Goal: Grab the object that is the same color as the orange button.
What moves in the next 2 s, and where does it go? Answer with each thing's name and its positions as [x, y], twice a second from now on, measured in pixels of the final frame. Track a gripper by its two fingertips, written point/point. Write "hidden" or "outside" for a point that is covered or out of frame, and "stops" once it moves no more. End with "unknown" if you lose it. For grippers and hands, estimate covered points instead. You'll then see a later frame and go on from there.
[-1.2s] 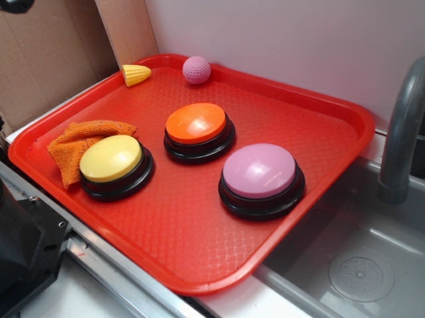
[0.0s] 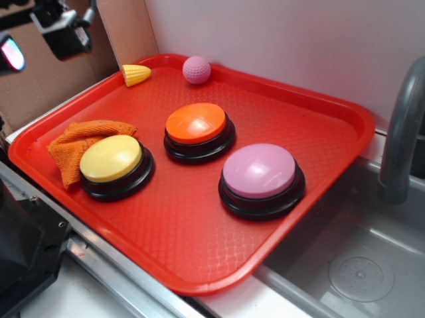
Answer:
robot's right gripper: [25, 74]/[78, 60] [65, 119]/[112, 103] [79, 129]/[123, 111] [82, 137]/[124, 120] [90, 144]/[112, 135]

